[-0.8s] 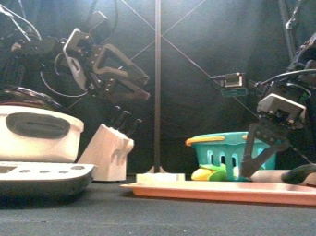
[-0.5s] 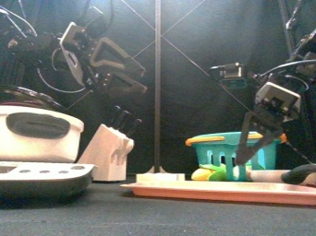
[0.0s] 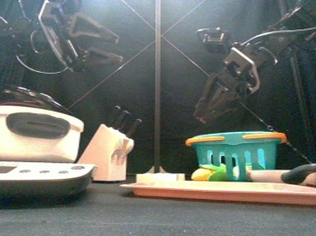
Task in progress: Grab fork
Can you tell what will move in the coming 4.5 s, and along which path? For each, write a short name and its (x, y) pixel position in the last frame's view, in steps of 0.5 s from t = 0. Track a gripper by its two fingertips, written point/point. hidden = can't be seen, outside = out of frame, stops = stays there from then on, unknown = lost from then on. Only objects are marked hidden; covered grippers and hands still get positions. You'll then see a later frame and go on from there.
left gripper: (118, 38)/(122, 59) (98, 83)/(96, 90) (87, 103)/(84, 108) (86, 106)/(83, 111) (85, 108)/(83, 113) (85, 109)/(82, 113) (86, 119)/(83, 122) (88, 126)/(85, 130) stops
right gripper: (195, 116)/(203, 122) (162, 122)/(173, 124) (125, 137)/(140, 138) (121, 142)/(139, 145) (114, 145)/(134, 148) (111, 147)/(129, 149) (108, 146)/(127, 147) (106, 146)/(124, 147) (107, 147)/(123, 148) (109, 148)/(119, 147)

